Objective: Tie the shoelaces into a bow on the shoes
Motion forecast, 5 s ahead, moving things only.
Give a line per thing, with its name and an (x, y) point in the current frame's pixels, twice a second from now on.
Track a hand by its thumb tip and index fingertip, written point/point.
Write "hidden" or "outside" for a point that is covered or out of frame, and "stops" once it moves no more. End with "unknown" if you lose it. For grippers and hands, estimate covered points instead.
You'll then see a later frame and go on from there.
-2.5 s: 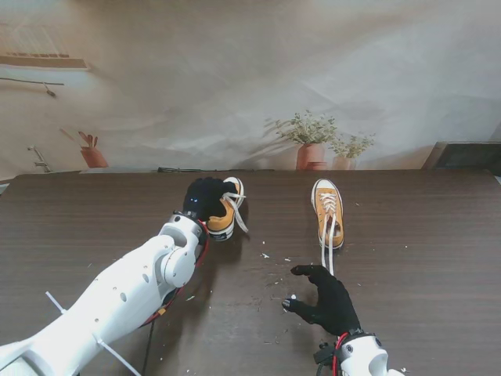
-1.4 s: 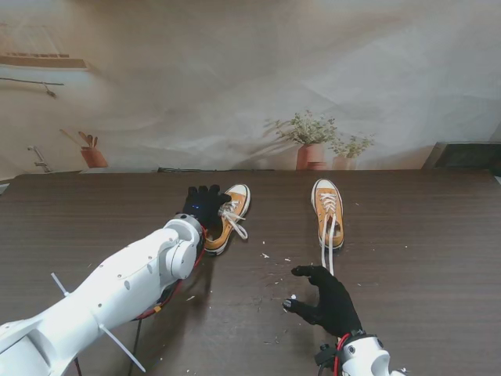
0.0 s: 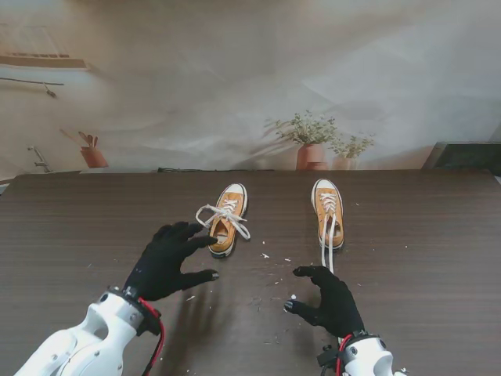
orange sneaker with white laces: (328, 214) (328, 214) (328, 214) (328, 214) (328, 214) (328, 214) (328, 214) (326, 218) (319, 226) (292, 262) (266, 286)
left hand: (218, 275)/(216, 240) (199, 295)/(196, 265) (186, 305)/(183, 279) (184, 300)/(179, 274) (191, 300)/(187, 275) (192, 299)/(188, 274) (193, 297)/(190, 274) (191, 295)/(188, 273) (186, 293)/(182, 272) (186, 296)/(182, 274) (189, 299)/(187, 275)
right hand: (286, 305)/(294, 272) (289, 302)/(295, 266) (298, 280)/(301, 244) (315, 231)/(315, 197) (326, 230)/(324, 199) (332, 229)/(325, 199) (331, 227)/(320, 198) (326, 225)/(315, 203) (318, 229)/(307, 215) (294, 269)/(281, 251) (268, 297)/(254, 277)

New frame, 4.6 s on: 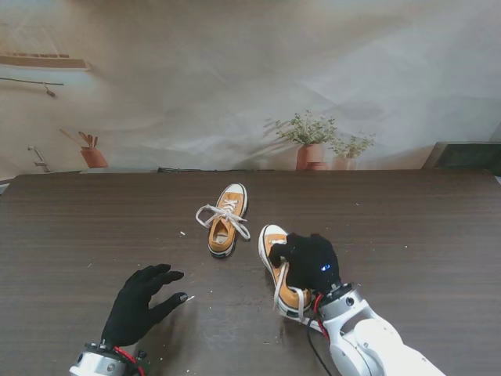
orange sneaker with white laces: (285, 273) (260, 290) (267, 283) (274, 277) stops
right hand: (288, 280)/(274, 262) (262, 302)/(248, 281) (267, 297)/(253, 273) (271, 292)/(257, 265) (279, 298)/(263, 261) (280, 287)/(272, 259) (281, 289)/(269, 273) (283, 288)/(271, 277) (283, 282)/(274, 276) (291, 275)/(283, 269) (304, 268)/(299, 262)

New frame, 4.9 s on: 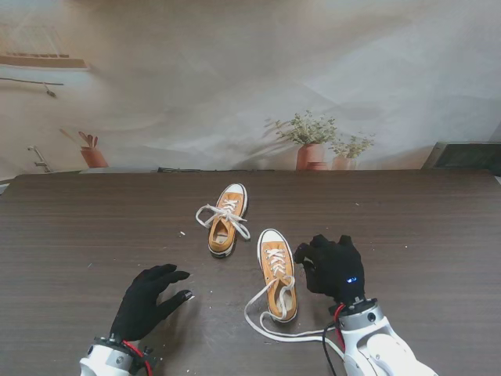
left hand: (191, 294)/(189, 274) (192, 294)/(190, 275) (193, 295)/(191, 275) (193, 295)/(192, 276) (193, 295)/(193, 277) (193, 295)/(193, 277) (194, 296)/(195, 278) (195, 296)/(196, 279) stops
right hand: (305, 265)/(297, 259) (297, 279)/(310, 274) (285, 287)/(312, 283) (277, 282)/(306, 280) (293, 285)/(307, 278) (304, 282)/(308, 267) (304, 274)/(307, 255) (301, 267)/(303, 251) (295, 264)/(297, 254) (290, 263)/(293, 255) (290, 264)/(293, 255)

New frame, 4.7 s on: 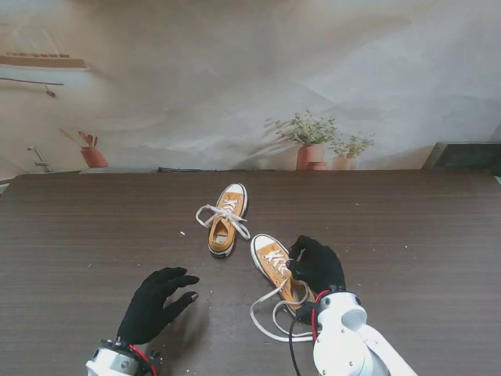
left hand: (197, 295)/(199, 279) (197, 295)/(199, 279) (197, 295)/(199, 280) (198, 296)/(199, 280) (199, 296)/(200, 280) (200, 297)/(201, 280) (201, 298)/(200, 280) (201, 299)/(199, 280) (219, 306)/(211, 282) (247, 311)/(238, 285) (255, 308)/(248, 285)
right hand: (288, 263)/(291, 255) (291, 264)/(293, 255) (286, 263)/(289, 255) (280, 259)/(284, 254) (276, 259)/(280, 253) (277, 266)/(281, 259) (283, 272)/(287, 263) (289, 278)/(293, 268) stops

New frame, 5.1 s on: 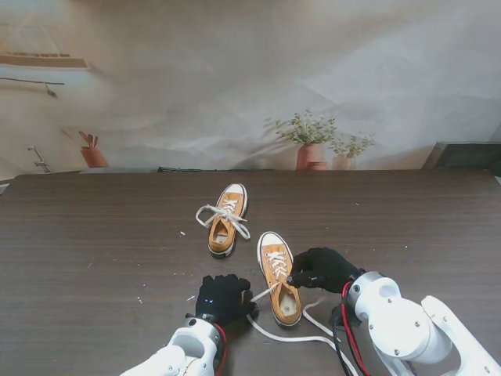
left hand: (255, 307)/(249, 285) (258, 289)/(254, 277) (236, 269)/(228, 260) (245, 271)/(237, 265) (254, 262)/(247, 263) (249, 248)/(241, 251) (234, 241)/(225, 241) (222, 253)/(221, 247) (220, 252)/(217, 246) (226, 254)/(223, 246) (238, 259)/(236, 248)
right hand: (287, 280)/(292, 272) (286, 283)/(290, 274) (282, 285)/(287, 275) (281, 285)/(286, 275) (283, 286)/(288, 276) (286, 276)/(291, 268) (290, 266)/(296, 258) (297, 268)/(297, 260) (301, 277)/(305, 268) (306, 279)/(306, 264) (311, 269)/(298, 245)

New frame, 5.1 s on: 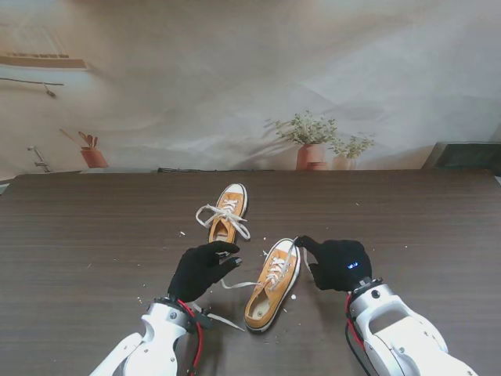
left hand: (240, 260)/(239, 248) (242, 262)/(240, 249) (212, 266)/(208, 254) (209, 276)/(205, 266) (211, 276)/(208, 265) (214, 276)/(210, 265) (217, 275)/(214, 264) (222, 274)/(219, 264) (225, 275)/(223, 264) (245, 280)/(248, 262) (266, 287)/(268, 265)
right hand: (312, 267)/(296, 241) (305, 271)/(293, 243) (301, 275)/(291, 247) (293, 273)/(274, 251) (289, 273)/(274, 259) (285, 273)/(275, 267) (280, 277)/(274, 271) (273, 281)/(273, 272) (268, 278)/(271, 270) (273, 279)/(274, 270) (275, 278)/(275, 268)

